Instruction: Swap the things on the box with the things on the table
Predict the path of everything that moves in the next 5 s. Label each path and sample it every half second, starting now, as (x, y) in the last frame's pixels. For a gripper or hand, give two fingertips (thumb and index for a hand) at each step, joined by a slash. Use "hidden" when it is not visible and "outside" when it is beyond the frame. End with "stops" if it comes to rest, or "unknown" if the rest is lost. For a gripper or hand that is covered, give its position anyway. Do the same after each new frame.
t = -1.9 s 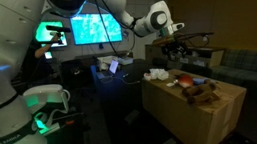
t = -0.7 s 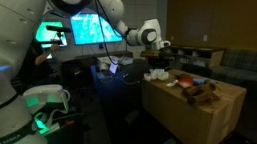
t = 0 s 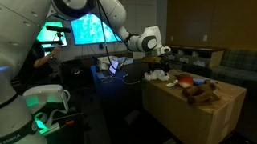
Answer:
white plastic bag: (157, 75) (158, 76) (158, 76) (156, 75) (148, 67) (139, 69) (133, 85) (134, 101) (136, 111) (139, 121) (142, 127)
operator's hand: (57, 47)/(61, 48) (56, 46)/(60, 47) (54, 43)/(58, 44) (51, 39)/(54, 40) (41, 33)/(44, 34) (36, 41)/(40, 42) (38, 53)/(42, 55) (39, 59)/(43, 61) stops
gripper: (166, 76)/(155, 74) (167, 77)/(156, 76) (164, 79)/(158, 78) (158, 77)/(156, 77) (149, 68)/(148, 68) (140, 67)/(139, 67) (134, 87)/(133, 86) (138, 106)/(137, 106) (141, 117)/(141, 117) (141, 119)/(139, 118) (147, 121)/(140, 118)

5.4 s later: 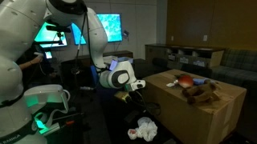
dark rectangular eraser: (132, 117) (132, 117) (132, 117) (132, 117) (132, 117) (132, 117) (132, 118) (133, 117) (134, 109) (134, 92) (134, 75)
operator's hand: (39, 56)/(43, 58) (41, 61)/(45, 63) (43, 64)/(46, 66) (43, 65)/(47, 67) (44, 67)/(47, 69) (44, 67)/(48, 69) (44, 65)/(47, 67) (42, 59)/(46, 61) (42, 50)/(46, 52) (46, 45)/(49, 46) (49, 39)/(53, 40)
gripper: (144, 114)/(136, 110) (137, 110)/(129, 106) (133, 115)/(125, 109) (135, 119)/(127, 112) (135, 120)/(127, 113) (135, 122)/(127, 115) (135, 121)/(129, 116) (134, 121)/(129, 116) (134, 113)/(129, 109) (132, 95)/(126, 91) (136, 77)/(128, 74)

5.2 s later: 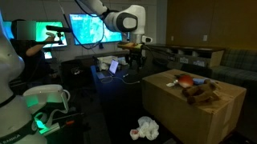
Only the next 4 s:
dark rectangular eraser: (135, 68) (143, 69) (151, 73) (157, 77) (159, 77) stops
operator's hand: (51, 36)/(55, 38) (57, 42)/(61, 43) (61, 45)/(65, 47) (60, 44)/(63, 45) (54, 39)/(58, 40) (47, 33)/(50, 35) (29, 26)/(34, 28) (17, 26)/(22, 27) (14, 26)/(19, 27)
gripper: (139, 72)/(132, 70) (147, 70)/(140, 69) (157, 75)/(150, 75) (164, 78)/(157, 79) (167, 77)/(157, 78) (168, 73)/(156, 74) (161, 65)/(148, 65) (145, 62)/(132, 60) (127, 65)/(115, 61)

